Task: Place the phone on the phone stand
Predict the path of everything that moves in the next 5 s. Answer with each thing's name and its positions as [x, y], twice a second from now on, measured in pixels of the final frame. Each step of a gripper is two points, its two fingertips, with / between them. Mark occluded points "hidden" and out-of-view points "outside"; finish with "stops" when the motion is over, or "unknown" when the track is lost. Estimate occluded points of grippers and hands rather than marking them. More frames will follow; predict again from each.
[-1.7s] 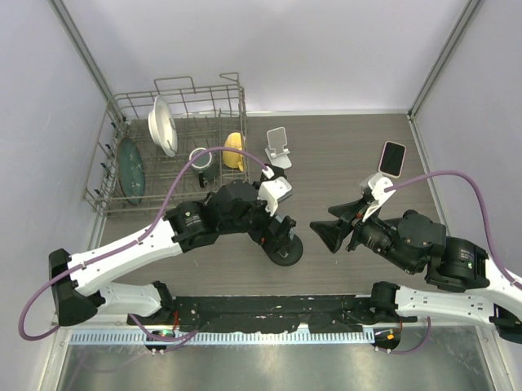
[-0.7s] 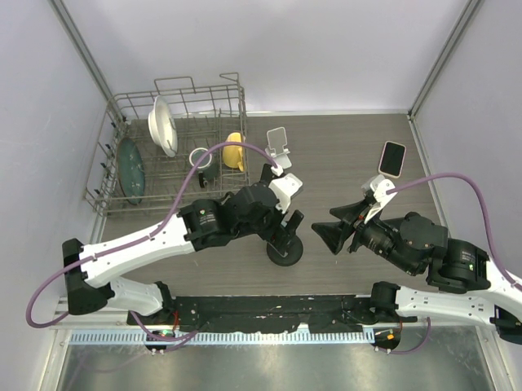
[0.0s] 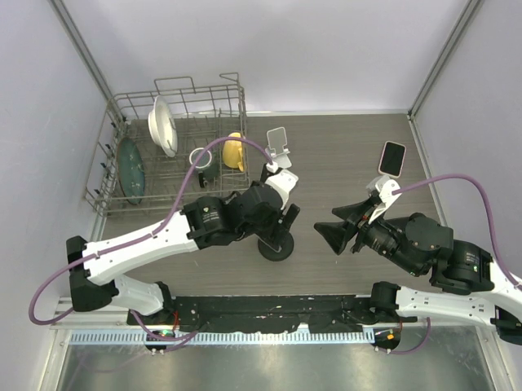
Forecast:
black round-base phone stand: [275, 241] [215, 234] [168, 233] [160, 237] [160, 237] [162, 236] [157, 235] [157, 237] [160, 238] [165, 235] [164, 235]
phone in light blue case: [272, 231] [213, 222] [165, 220] [156, 222] [154, 223] [155, 222] [150, 222] [148, 224] [150, 225] stops
robot's left gripper: [264, 211]/[286, 227] [194, 196]/[221, 202] [152, 200]/[180, 201] [143, 205]/[171, 206] [141, 203]/[170, 204] [142, 204]/[170, 205] [139, 206]/[167, 206] [127, 211]/[155, 207] [135, 209]/[163, 207] [140, 206]/[168, 205] [136, 207]/[163, 204]
robot's right gripper: [313, 223]/[330, 209] [313, 224]/[330, 209] [312, 225]/[328, 210] [311, 226]/[327, 211] [310, 226]/[326, 211] [304, 228]/[319, 213] [303, 229]/[319, 213] [302, 229]/[317, 214] stops

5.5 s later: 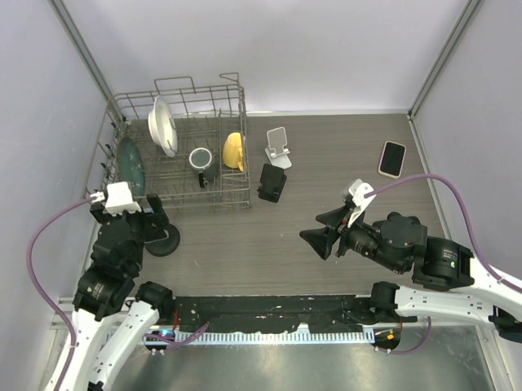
black folding phone stand: [272, 182] [272, 182] [272, 182] [272, 182] [272, 182] [274, 184] [281, 208] [238, 242] [206, 232] stops
robot's left gripper: [123, 203]/[158, 197] [115, 184]/[152, 181] [212, 168]/[236, 171] [211, 175]/[233, 186] [210, 175]/[231, 191] [214, 173]/[235, 188] [211, 179]/[232, 197] [185, 177]/[211, 196] [179, 176]/[206, 196] stops
robot's right gripper: [299, 232]/[314, 216] [285, 229]/[303, 214] [293, 201]/[311, 200] [276, 183]/[289, 183] [276, 179]/[280, 178] [278, 175]/[278, 175] [289, 200]/[290, 200] [235, 243]/[235, 242] [204, 230]/[204, 230] stops

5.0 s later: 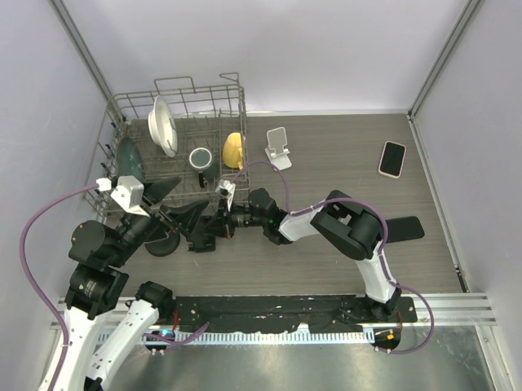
black phone: [399, 230] [399, 230] [399, 230] [399, 230] [399, 230] [399, 230] [399, 230] [398, 229] [392, 223] [365, 222] [331, 233]
robot's left gripper: [181, 177]/[207, 197] [182, 178]/[208, 198] [182, 178]/[209, 198] [184, 178]/[210, 199] [186, 177]/[212, 197] [188, 178]/[214, 196] [202, 185]/[226, 207] [213, 192]/[235, 215] [213, 192]/[235, 215] [215, 192]/[238, 215] [216, 191]/[240, 212]
robot's right gripper: [201, 232]/[201, 231] [203, 232]/[206, 227] [209, 232]/[215, 223] [212, 227]/[216, 222] [241, 217]/[253, 211] [333, 201]/[354, 211] [394, 213]/[408, 236] [401, 222]/[410, 247] [399, 212]/[413, 234] [366, 207]/[382, 223] [318, 228]/[337, 241]

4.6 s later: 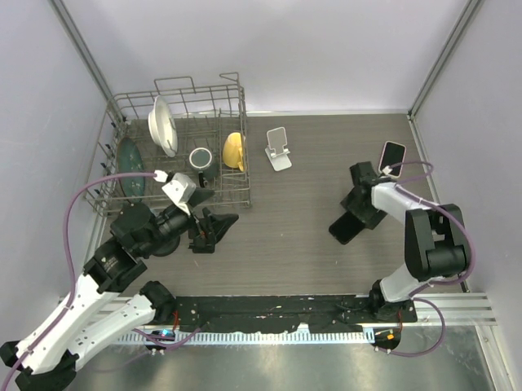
black phone: [353, 222] [322, 237] [316, 232] [318, 223] [321, 220] [314, 215] [273, 194] [272, 197] [273, 200] [269, 196] [259, 197]
robot's left gripper: [216, 192]/[238, 214] [217, 192]/[241, 212] [232, 198]/[254, 210] [273, 224]/[294, 236] [298, 224]/[310, 230] [306, 226]/[308, 227] [266, 205]/[268, 207] [267, 215]/[268, 217] [267, 215]/[268, 217] [225, 175]/[251, 179] [237, 186]/[269, 191]
robot's right gripper: [350, 212]/[368, 226] [313, 228]/[332, 242] [314, 219]/[332, 231] [318, 209]/[335, 218] [317, 208]/[333, 215] [310, 206]/[328, 209] [286, 220]/[297, 208] [272, 225]/[272, 217] [269, 224]/[269, 222] [269, 215]/[270, 213] [259, 215]/[261, 213]

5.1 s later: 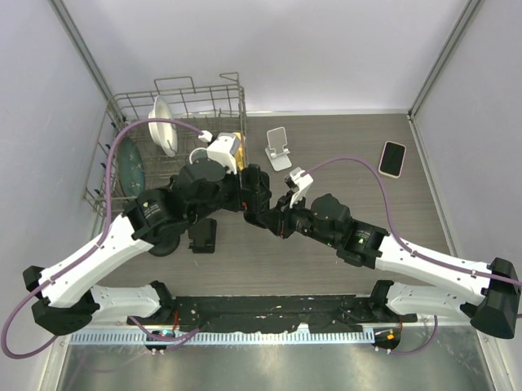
black phone: [257, 198] [256, 200] [256, 202] [254, 202] [254, 203] [254, 203] [254, 203] [238, 206] [209, 214] [200, 219] [201, 222]
robot's left gripper: [238, 186]/[269, 192] [239, 181]/[271, 187] [239, 187]/[270, 194] [231, 187]/[264, 194] [232, 188]/[264, 195] [237, 188]/[266, 195] [239, 188]/[265, 195] [225, 191]/[253, 198] [189, 204]/[216, 209] [183, 207]/[210, 208] [182, 212]/[209, 212]
robot's right gripper: [258, 216]/[261, 214] [257, 220]/[259, 218] [257, 221]/[259, 219] [258, 222]/[260, 220] [257, 222]/[259, 220] [257, 223]/[259, 221] [257, 223]/[259, 221] [248, 230]/[263, 212] [253, 221]/[270, 204] stops

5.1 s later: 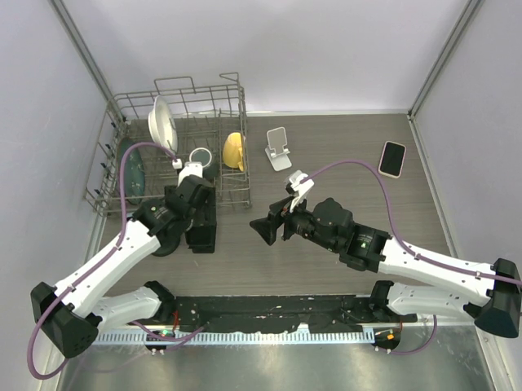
white folding phone stand: [278, 149] [278, 149] [278, 149] [278, 149] [278, 149] [278, 149] [278, 149] [278, 149] [278, 149] [284, 158] [299, 177]
robot's left gripper: [182, 212]/[209, 212] [184, 214]/[210, 214] [183, 214]/[209, 214] [183, 215]/[209, 215] [184, 215]/[210, 215] [182, 202]/[214, 200] [201, 184]/[229, 189] [192, 185]/[221, 193] [186, 184]/[216, 193] [184, 183]/[215, 192] [180, 183]/[212, 191]
robot's right gripper: [251, 222]/[269, 206] [251, 222]/[269, 206] [251, 222]/[269, 206] [251, 222]/[269, 206] [251, 222]/[269, 206] [255, 214]/[274, 201] [279, 166]/[301, 161] [272, 153]/[291, 146] [268, 144]/[287, 137] [270, 143]/[286, 137] [279, 178]/[300, 177]

